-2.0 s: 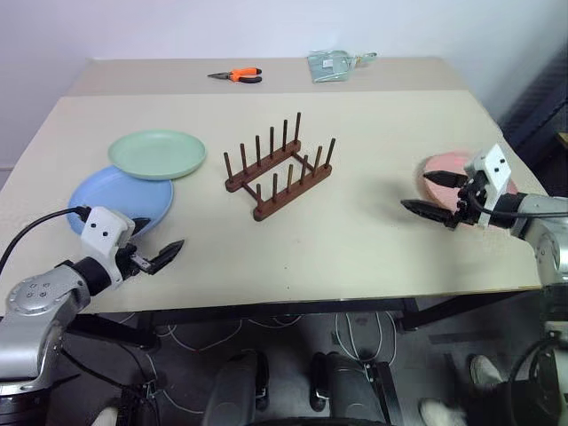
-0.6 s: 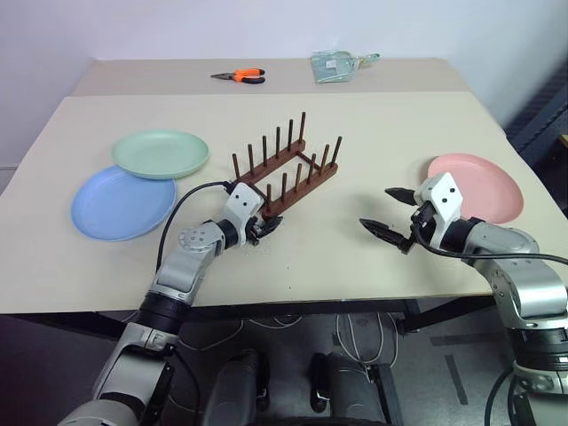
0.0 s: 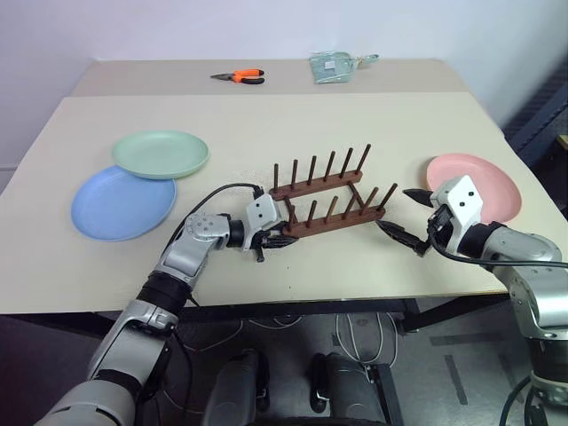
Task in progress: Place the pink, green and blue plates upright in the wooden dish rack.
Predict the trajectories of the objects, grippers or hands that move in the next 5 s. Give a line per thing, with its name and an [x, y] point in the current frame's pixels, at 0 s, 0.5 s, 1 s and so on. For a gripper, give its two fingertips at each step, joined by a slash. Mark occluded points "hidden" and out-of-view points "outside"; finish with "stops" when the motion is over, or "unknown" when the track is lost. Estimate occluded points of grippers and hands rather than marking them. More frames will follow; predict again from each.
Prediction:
wooden dish rack: [330, 197] [330, 197] [329, 188] [328, 179] [328, 171] stops
pink plate: [473, 187] [473, 187] [473, 187] [473, 187] [473, 187] [451, 154] [398, 108] [386, 125] [386, 135] stops
green plate: [161, 154] [161, 154] [161, 154] [161, 154] [161, 154] [161, 154] [161, 154] [161, 154] [161, 154] [168, 152] [207, 129]
left gripper: [298, 239]/[289, 225] [277, 258]/[272, 244] [287, 254]/[281, 239] [297, 249]/[290, 235] [305, 242]/[297, 228] [290, 238]/[282, 224] [277, 233]/[268, 219] [278, 230]/[259, 208] [162, 167]/[137, 155] [129, 154]/[122, 162] [169, 133]/[164, 137]
right gripper: [375, 221]/[402, 191] [389, 233]/[391, 228] [407, 223]/[412, 216] [426, 213]/[433, 204] [444, 202]/[451, 196] [432, 161]/[437, 157] [399, 96]/[404, 94] [389, 86]/[394, 83] [361, 113]/[385, 71] [309, 198]/[324, 147] [290, 202]/[305, 153]

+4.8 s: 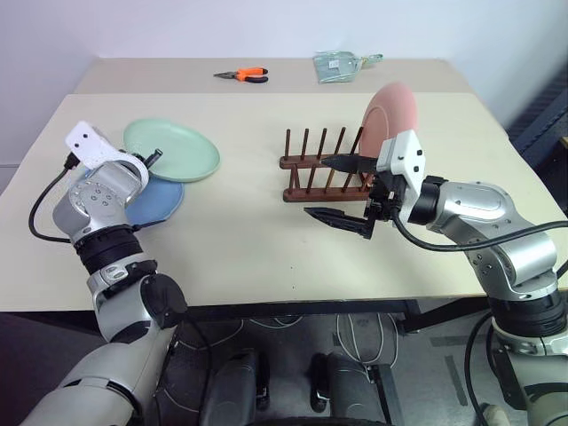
pink plate: [386, 136] [386, 136] [379, 135] [375, 134] [375, 134] [375, 134] [375, 134] [386, 136] [386, 136] [377, 134] [375, 134]
green plate: [171, 150] [261, 99] [271, 90] [302, 78] [323, 93] [344, 107] [335, 129] [345, 137] [345, 137] [335, 136] [333, 136]
blue plate: [123, 202] [123, 199] [118, 202] [115, 203] [115, 203] [115, 203] [115, 203] [125, 198] [135, 185] [217, 101] [238, 89]
left gripper: [133, 157]/[129, 161] [222, 98]/[217, 101] [204, 54]/[196, 56] [156, 41]/[142, 41] [205, 128]/[185, 115] [255, 214]/[229, 188] [161, 179]/[130, 172] [83, 210]/[74, 225] [95, 201]/[90, 208] [164, 95]/[160, 99] [184, 72]/[179, 75]
right gripper: [304, 209]/[319, 161] [269, 191]/[282, 142] [279, 154]/[288, 131] [306, 124]/[317, 117] [322, 122]/[330, 117] [337, 120]/[343, 116] [322, 101]/[347, 69] [268, 173]/[288, 116] [272, 186]/[289, 132] [251, 179]/[262, 126] [242, 158]/[243, 141]

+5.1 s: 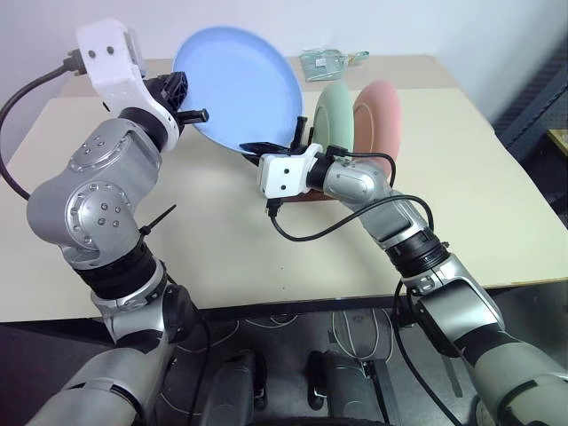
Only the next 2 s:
blue plate: [238, 91] [269, 55] [290, 92] [295, 114] [295, 133]
left gripper: [185, 73]/[179, 75] [87, 95]/[61, 107] [232, 218]/[212, 203] [235, 220]/[214, 205] [237, 227]/[215, 211]
right gripper: [241, 154]/[240, 146] [259, 89]/[275, 82] [284, 86]/[289, 82] [291, 97]/[299, 89] [310, 123]/[331, 95]

